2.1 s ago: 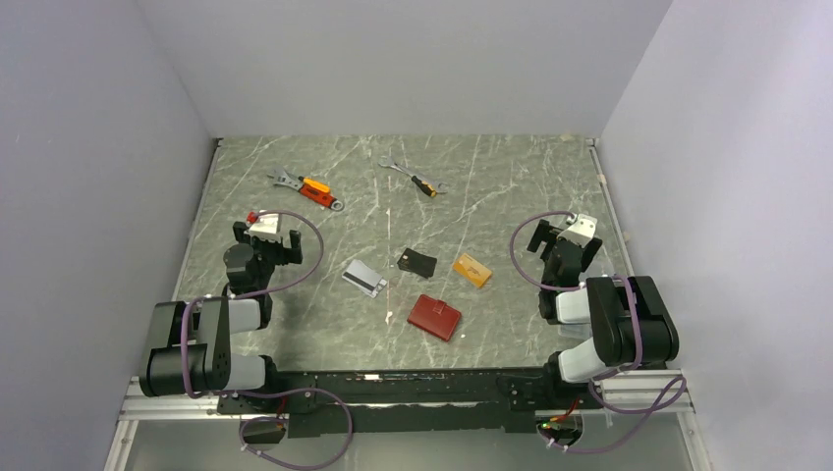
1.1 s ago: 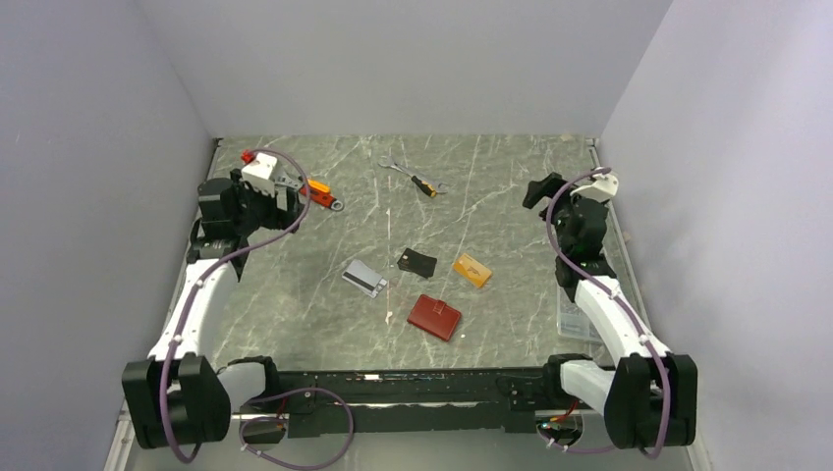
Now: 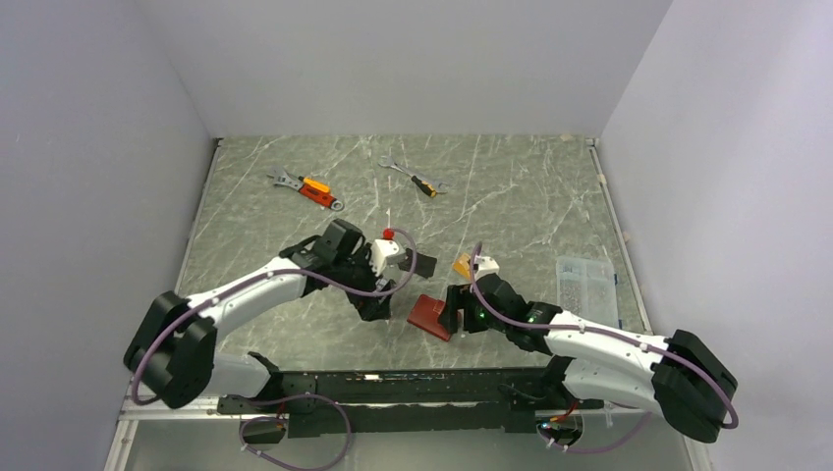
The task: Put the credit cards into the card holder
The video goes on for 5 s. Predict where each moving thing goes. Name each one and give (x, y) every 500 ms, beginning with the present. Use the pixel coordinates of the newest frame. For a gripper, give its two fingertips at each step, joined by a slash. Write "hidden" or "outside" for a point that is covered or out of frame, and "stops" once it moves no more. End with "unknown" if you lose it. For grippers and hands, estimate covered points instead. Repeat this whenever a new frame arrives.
red leather card holder: (435, 317) (433, 317) (427, 319) (423, 321) (410, 309) (405, 293) (399, 288) (399, 280) (405, 269) (400, 267) (389, 260)
robot's left gripper: (376, 288)/(389, 315) (395, 289)/(408, 312) (413, 302)/(420, 313) (416, 306)/(417, 307) (392, 261)/(400, 282) (389, 284)/(376, 306) (388, 285)/(372, 307) (393, 244)/(377, 270) (379, 227)/(379, 258) (390, 250)/(384, 277) (387, 269)/(387, 270)
robot's right gripper: (439, 318)/(465, 314) (445, 310)/(463, 311) (441, 311)/(450, 313) (442, 321)/(444, 321) (431, 304)/(433, 304) (423, 281)/(425, 278) (414, 283)/(416, 280) (414, 273)/(416, 270) (422, 264)/(425, 261) (415, 261)/(417, 258) (408, 259)/(417, 248)

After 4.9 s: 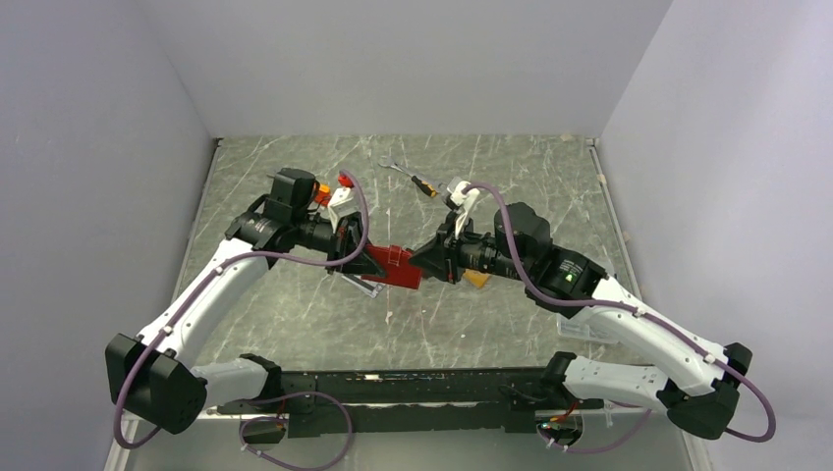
red leather card holder: (392, 267) (377, 231) (383, 241) (389, 246) (397, 249) (403, 253) (395, 268) (386, 284) (379, 299) (378, 302) (376, 292)
robot's left gripper: (387, 272)/(387, 273) (361, 225)/(362, 228) (377, 248)/(377, 250) (384, 241)/(384, 242) (380, 226)/(380, 251) (360, 225)/(373, 277) (370, 259)/(375, 293) (375, 288)/(368, 322) (376, 290)/(374, 306) (374, 291)/(373, 301) (373, 282)/(373, 283)
robot's right gripper: (410, 257)/(413, 254) (410, 232)/(441, 224) (392, 222)/(413, 232) (405, 228)/(425, 238) (400, 234)/(401, 234) (419, 244)/(419, 244) (406, 280)/(407, 279) (397, 274)/(397, 273) (383, 283)/(383, 282) (377, 288)/(377, 286) (384, 279)/(396, 247)

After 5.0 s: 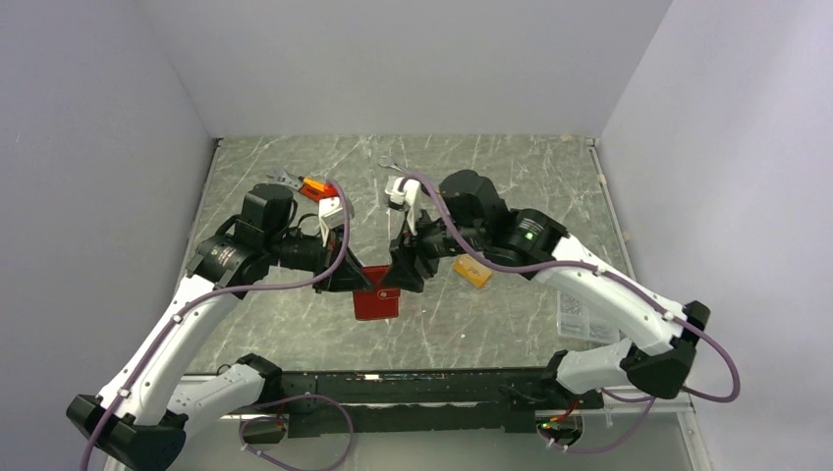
red leather card holder: (376, 293) (371, 278) (366, 265) stops
robot's left gripper: (373, 284)/(373, 284) (365, 267)/(366, 268) (361, 257)/(361, 257) (359, 261)/(359, 261) stops
robot's right gripper: (381, 282)/(391, 254) (418, 243)/(448, 216) (391, 264)/(420, 240) (374, 273)/(402, 247) (363, 280)/(384, 257) (367, 275)/(378, 264) (370, 268)/(371, 268) (375, 263)/(375, 263) (377, 259)/(391, 250) (367, 280)/(387, 263) (367, 269)/(374, 264)

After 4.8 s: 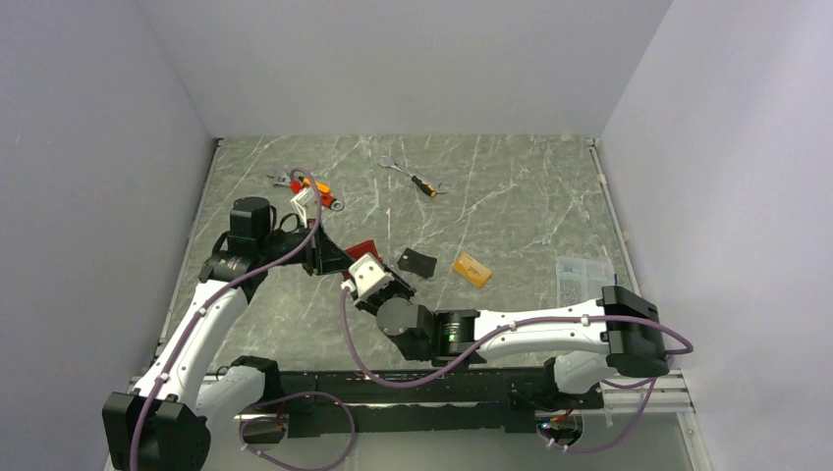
red leather card holder: (362, 269) (363, 267) (364, 269) (368, 277) (389, 295) (408, 316) (410, 331) stops
robot's left gripper: (359, 265)/(359, 265) (358, 260)/(359, 260) (359, 260)/(359, 260) (359, 268)/(359, 268) (385, 291)/(386, 292) (414, 306)/(414, 306) (406, 319)/(416, 325) (393, 280)/(403, 296) (357, 269)/(365, 298) (305, 266)/(322, 292) (306, 263)/(323, 284)
robot's right gripper: (369, 271)/(379, 264) (369, 262)/(369, 262) (374, 258)/(374, 258) (390, 252)/(390, 251) (447, 268)/(461, 265) (459, 279)/(476, 278) (453, 284)/(473, 282) (438, 288)/(465, 285) (420, 292)/(451, 287) (408, 304)/(439, 296) (409, 293)/(437, 285)

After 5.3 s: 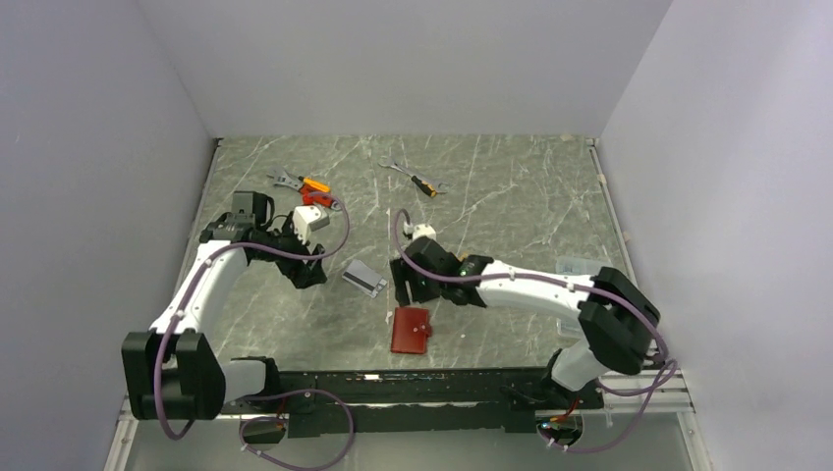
robot's left gripper: (311, 255)/(326, 279) (332, 243)/(339, 262) (345, 251)/(347, 263) (352, 258)/(352, 269) (352, 261)/(352, 272) (351, 263)/(351, 271) (351, 266)/(351, 271) (351, 267)/(350, 270) (350, 268)/(350, 269) (350, 269)/(351, 270) (349, 237)/(354, 257)
robot's right gripper: (397, 295)/(423, 287) (374, 260)/(391, 258) (369, 260)/(381, 261) (372, 258)/(384, 259) (372, 263)/(384, 264) (366, 267)/(377, 268) (368, 268)/(379, 269) (374, 274)/(385, 276) (371, 278)/(377, 280) stops

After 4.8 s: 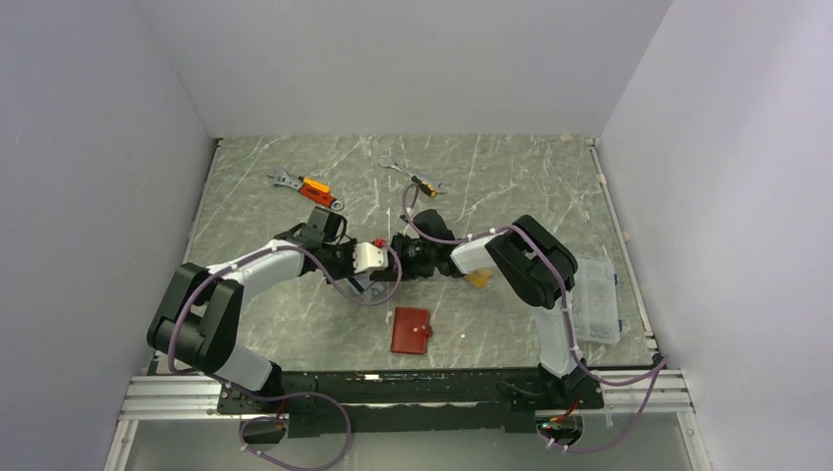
silver card with black stripe: (362, 277) (361, 268) (358, 251) (351, 244) (342, 245) (338, 248) (337, 248) (337, 249) (336, 257) (335, 264) (338, 268)
robot's left gripper: (352, 268)/(353, 274) (320, 214)/(338, 234) (327, 247)/(339, 252) (333, 249)/(340, 253) (334, 248)/(336, 250) stops
robot's right gripper: (372, 278)/(372, 278) (376, 266)/(376, 266) (378, 260)/(379, 260) (366, 247)/(366, 247) (355, 253)/(355, 253) (351, 257)/(354, 258) (344, 247)/(349, 247) (338, 250)/(339, 250) (338, 261)/(338, 261) (339, 266)/(340, 266) (341, 271)/(343, 271)

